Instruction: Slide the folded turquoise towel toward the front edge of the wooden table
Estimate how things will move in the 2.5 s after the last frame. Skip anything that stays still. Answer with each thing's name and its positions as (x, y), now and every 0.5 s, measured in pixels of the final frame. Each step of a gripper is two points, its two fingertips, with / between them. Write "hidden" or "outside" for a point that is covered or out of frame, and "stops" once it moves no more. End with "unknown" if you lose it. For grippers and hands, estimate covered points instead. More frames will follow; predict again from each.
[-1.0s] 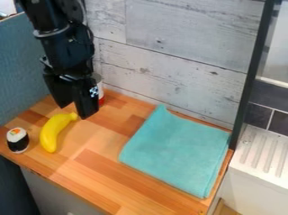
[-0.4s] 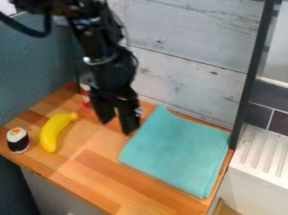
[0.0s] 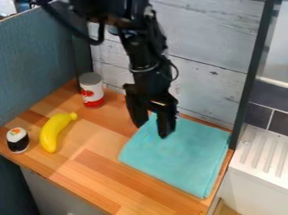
folded turquoise towel: (176, 151) (176, 151) (176, 151) (165, 165) (153, 178) (142, 191)
black robot gripper: (140, 127)/(163, 138) (155, 130)/(181, 142) (162, 137)/(187, 153) (146, 152)/(170, 170) (129, 167)/(153, 187) (113, 182)/(136, 204)

